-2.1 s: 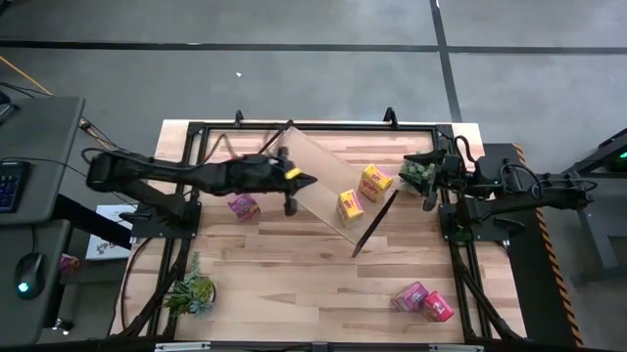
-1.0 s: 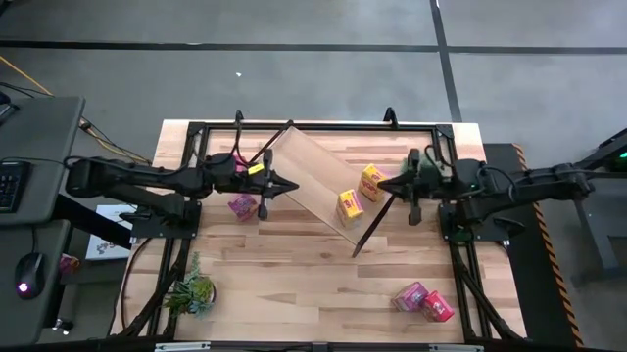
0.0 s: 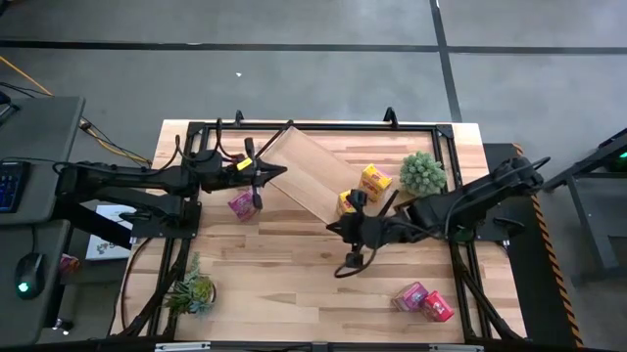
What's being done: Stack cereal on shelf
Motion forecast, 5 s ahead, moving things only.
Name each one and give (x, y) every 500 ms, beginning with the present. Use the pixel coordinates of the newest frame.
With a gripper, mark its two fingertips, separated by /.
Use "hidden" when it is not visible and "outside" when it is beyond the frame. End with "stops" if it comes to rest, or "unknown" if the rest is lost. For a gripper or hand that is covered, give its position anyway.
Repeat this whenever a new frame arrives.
yellow cereal box: (349, 208) (349, 208) (349, 208) (350, 208) (351, 208) (353, 207) (358, 206) (363, 205) (364, 201) stops
robot's left gripper: (287, 169)/(287, 169) (298, 178)/(298, 178) (326, 193)/(326, 193) (334, 194)/(334, 194) (339, 190)/(339, 190) (340, 203)/(340, 203) (350, 203)/(350, 203) (348, 197)/(348, 197) (347, 189)/(347, 189) (344, 187)/(344, 187) (336, 178)/(336, 178)
robot's right gripper: (326, 227)/(326, 227) (336, 227)/(336, 227) (344, 224)/(344, 224) (349, 222)/(349, 222) (351, 222)/(351, 222) (354, 221)/(354, 221) (354, 221)/(354, 221) (362, 217)/(362, 217) (361, 208)/(361, 208) (356, 202)/(356, 202) (348, 213)/(348, 213)

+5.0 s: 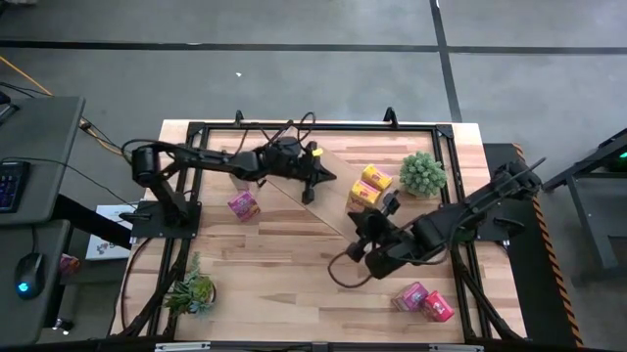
purple cereal box: (244, 206) (244, 206) (244, 206) (244, 206) (244, 206) (244, 206) (244, 206) hidden (257, 201) (292, 188) (327, 166)
robot's left gripper: (336, 178)/(336, 178) (313, 178)/(313, 178) (300, 195)/(300, 195) (252, 191)/(253, 204) (239, 193)/(248, 208) (236, 194)/(247, 209) (237, 196)/(248, 212) (239, 200)/(246, 210) (244, 213)/(248, 219) (285, 170)/(287, 180) (321, 160)/(321, 169)
robot's right gripper: (348, 213)/(348, 213) (372, 203)/(372, 203) (397, 201)/(397, 201) (400, 195)/(400, 195) stops

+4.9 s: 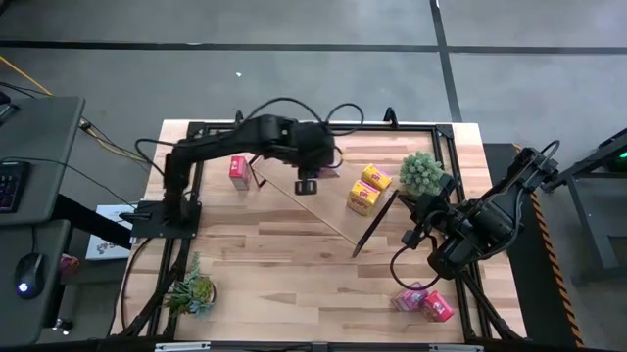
purple cereal box: (324, 165) (338, 168) (339, 170) (339, 170) (339, 170) (339, 170) (339, 170) (339, 169) (339, 166) stops
robot's left gripper: (317, 159)/(317, 169) (331, 161)/(331, 170) (332, 165)/(331, 174) (337, 163)/(336, 178) (337, 154)/(336, 170) (323, 141)/(325, 154) (312, 167)/(312, 167) (329, 189)/(329, 189) (329, 173)/(329, 173) (311, 175)/(311, 175) (264, 174)/(264, 174)

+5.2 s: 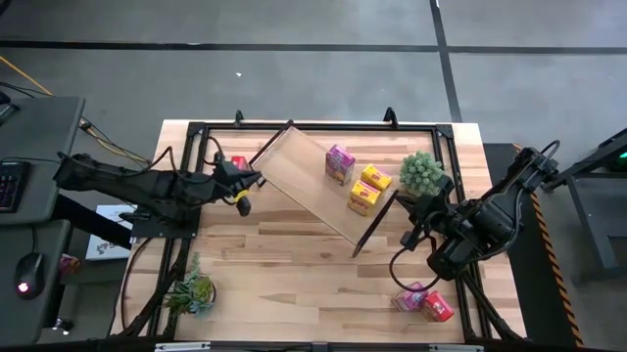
purple cereal box: (409, 297) (409, 297) (409, 297) (409, 297) (409, 297) (409, 297) (409, 297) (407, 298) (402, 299) (378, 304) (348, 304)
robot's right gripper: (397, 198)/(397, 198) (395, 229)/(402, 214) (400, 293)/(394, 267) (420, 316)/(408, 291) (416, 311)/(403, 287) (415, 307)/(402, 284) (420, 311)/(406, 288) (414, 305)/(403, 284) (412, 302)/(406, 290) (391, 306)/(385, 294) (364, 305)/(357, 293)

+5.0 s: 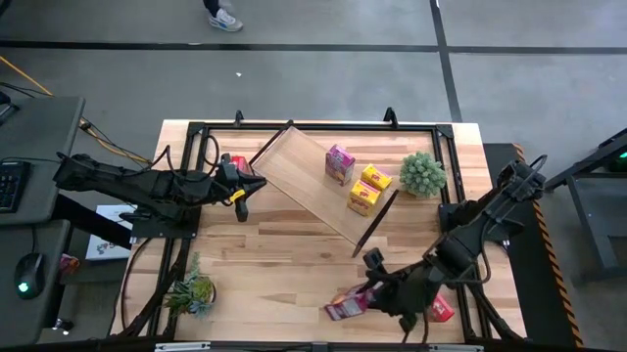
purple cereal box: (348, 304) (308, 267) (296, 224) (296, 199) hidden hidden (330, 180) stops
robot's right gripper: (364, 305)/(357, 293) (321, 265)/(318, 251) (297, 234)/(296, 220) (307, 193)/(309, 181) (327, 181)/(332, 171) (325, 181)/(331, 172) (322, 183)/(331, 171) (316, 173)/(327, 158) (347, 135)/(354, 127) (358, 133)/(358, 133) (361, 146)/(361, 146)

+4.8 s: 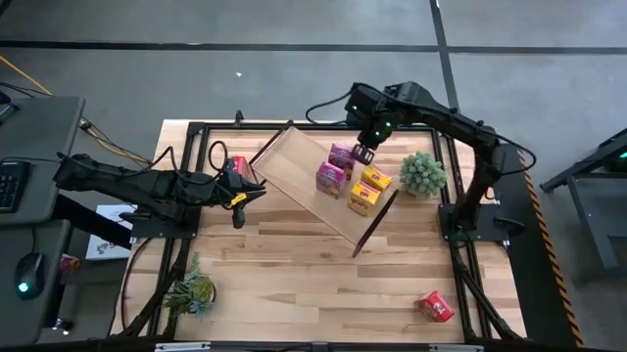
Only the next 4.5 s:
robot's left gripper: (265, 189)/(266, 192) (266, 188)/(266, 191) (266, 188)/(266, 191) (266, 188)/(266, 191) (265, 188)/(266, 191) (265, 188)/(266, 191) (265, 188)/(266, 191) (266, 188)/(267, 191) (250, 160)/(256, 170) (219, 148)/(237, 159)
robot's right gripper: (362, 143)/(362, 142) (357, 147)/(357, 147) (355, 152)/(355, 152) (355, 149)/(355, 149) (355, 150)/(355, 150) (352, 158)/(352, 158) (355, 157)/(355, 157) (365, 141)/(365, 141) (379, 127)/(379, 127) (379, 127)/(379, 127)

